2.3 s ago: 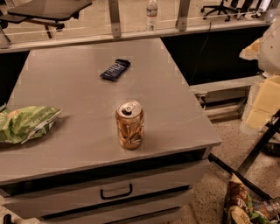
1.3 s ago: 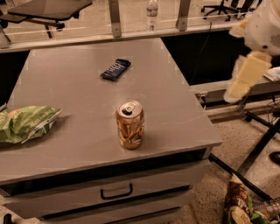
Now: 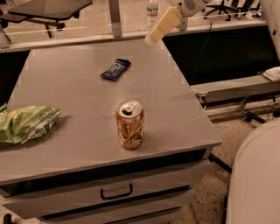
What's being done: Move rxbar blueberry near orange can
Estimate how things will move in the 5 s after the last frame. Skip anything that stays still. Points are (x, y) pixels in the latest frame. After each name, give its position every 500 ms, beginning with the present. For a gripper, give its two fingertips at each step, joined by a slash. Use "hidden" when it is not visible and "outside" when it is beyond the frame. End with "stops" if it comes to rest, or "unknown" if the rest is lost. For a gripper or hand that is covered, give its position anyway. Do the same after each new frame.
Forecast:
dark blue rxbar blueberry: (115, 70) (115, 70) (115, 70) (115, 70) (115, 70) (115, 67) (112, 67) (107, 70) (105, 72) (111, 73) (115, 73)
robot gripper with yellow fingers: (148, 42)/(164, 0) (139, 53)/(154, 14) (130, 64)/(144, 28) (122, 75)/(136, 41) (118, 82)/(133, 50) (113, 78)/(125, 53) (109, 74)/(118, 56) (108, 70)/(112, 60) (111, 67)/(111, 63) (117, 64)/(117, 61) (127, 58)/(127, 55)

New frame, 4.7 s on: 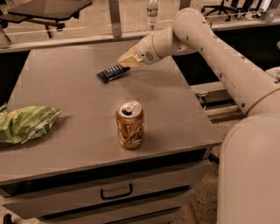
dark blue rxbar blueberry: (113, 73) (115, 73) (115, 73) (115, 73) (115, 73) (115, 73) (115, 73) (115, 71) (115, 67) (122, 65) (125, 62)
robot gripper with yellow fingers: (119, 63)/(119, 60) (131, 59)/(131, 56) (142, 63)/(141, 59) (136, 67)/(137, 60) (126, 73)/(134, 55) (121, 78)/(135, 50) (118, 79)/(131, 53) (117, 75)/(126, 56) (118, 70)/(122, 59) (125, 67)/(129, 57) (129, 64)/(133, 53)

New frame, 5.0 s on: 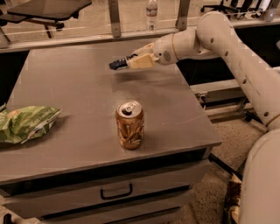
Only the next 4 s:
dark blue rxbar blueberry: (125, 62) (134, 70) (148, 81) (151, 88) (154, 96) (155, 102) (152, 106) (151, 108) (150, 110)
robot gripper with yellow fingers: (129, 64)/(133, 53) (139, 72)/(143, 60) (154, 82)/(157, 69) (157, 89)/(159, 75) (160, 95)/(161, 81) (161, 101)/(161, 87) (157, 106)/(156, 90) (157, 107)/(155, 91) (157, 109)/(154, 93)

